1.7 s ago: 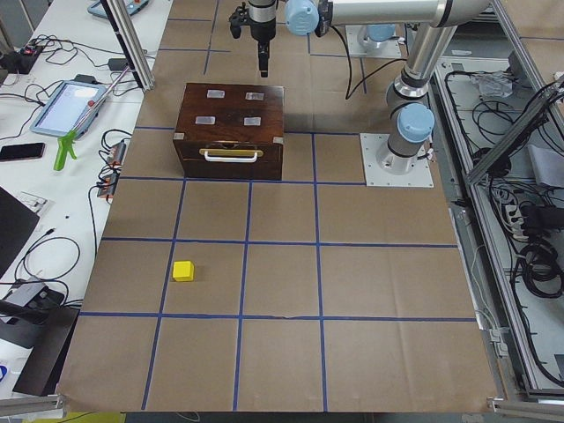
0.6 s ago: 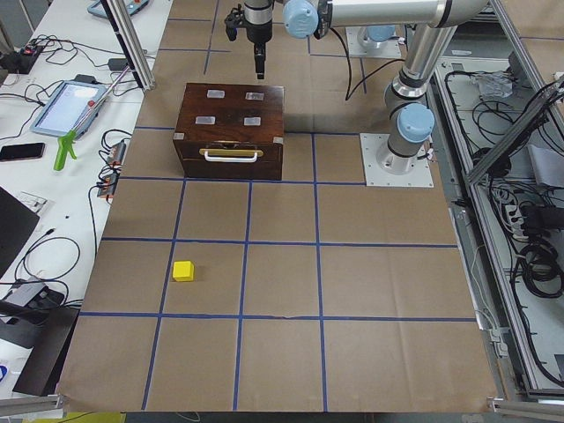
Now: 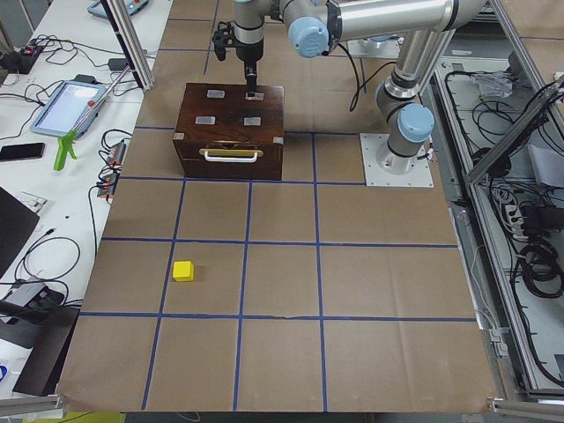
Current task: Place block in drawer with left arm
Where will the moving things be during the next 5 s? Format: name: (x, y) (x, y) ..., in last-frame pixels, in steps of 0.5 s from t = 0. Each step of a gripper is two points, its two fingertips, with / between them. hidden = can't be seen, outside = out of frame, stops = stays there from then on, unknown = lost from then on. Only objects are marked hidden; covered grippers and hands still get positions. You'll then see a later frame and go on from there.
wooden drawer with white handle: (230, 133) (230, 133) (230, 133) (230, 133) (230, 133) (230, 133) (230, 133) (230, 133) (230, 138) (229, 145) (229, 151)
robot's left gripper: (252, 96)/(250, 75) (242, 116)/(239, 91) (237, 144)/(237, 117) (234, 159)/(239, 132) (232, 168)/(236, 143) (228, 178)/(231, 152) (225, 180)/(228, 155) (224, 184)/(226, 159) (224, 185)/(227, 160) (225, 194)/(226, 169) (227, 209)/(228, 183)

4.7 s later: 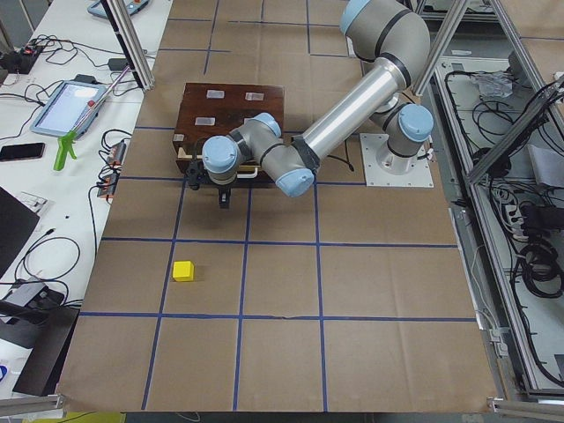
wooden drawer with white handle: (229, 147) (228, 154) (228, 160) (227, 166) (227, 168) stops
robot's left gripper: (226, 201)/(227, 175) (228, 213)/(228, 187) (226, 217)/(226, 190) (227, 225)/(227, 198) (223, 233)/(224, 206) (213, 237)/(215, 208) (191, 260)/(194, 230) (176, 276)/(180, 247) (176, 275)/(180, 247) (181, 280)/(185, 253) (181, 278)/(184, 260)

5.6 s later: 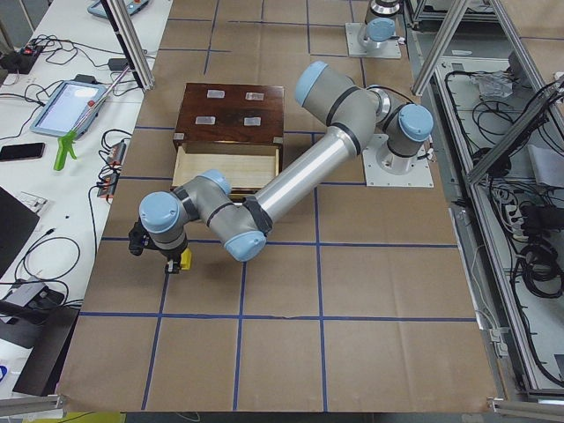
yellow cube: (181, 259) (203, 225) (225, 191) (239, 168) (243, 160) (244, 160) (244, 163) (244, 173) stops
robot's left gripper: (178, 266)/(181, 250) (200, 236)/(202, 220) (231, 202)/(231, 186) (241, 168)/(240, 154) (244, 164)/(243, 151) (243, 169)/(243, 156) (243, 170)/(243, 157) (241, 172)/(241, 150) (242, 163)/(241, 140) (251, 136)/(247, 114) (262, 101)/(256, 81)

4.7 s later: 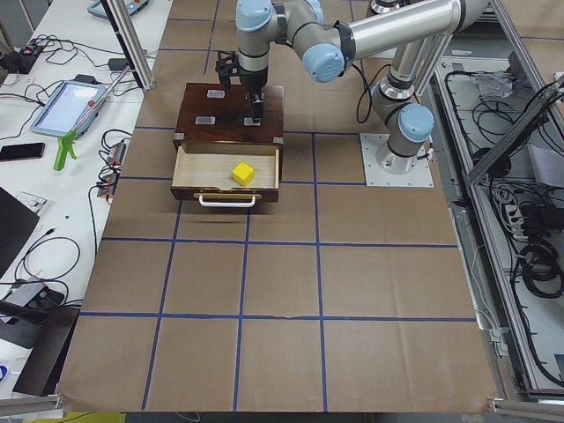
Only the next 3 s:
robot's left gripper: (256, 121)/(251, 100) (266, 90)/(261, 71) (272, 79)/(270, 61) stops

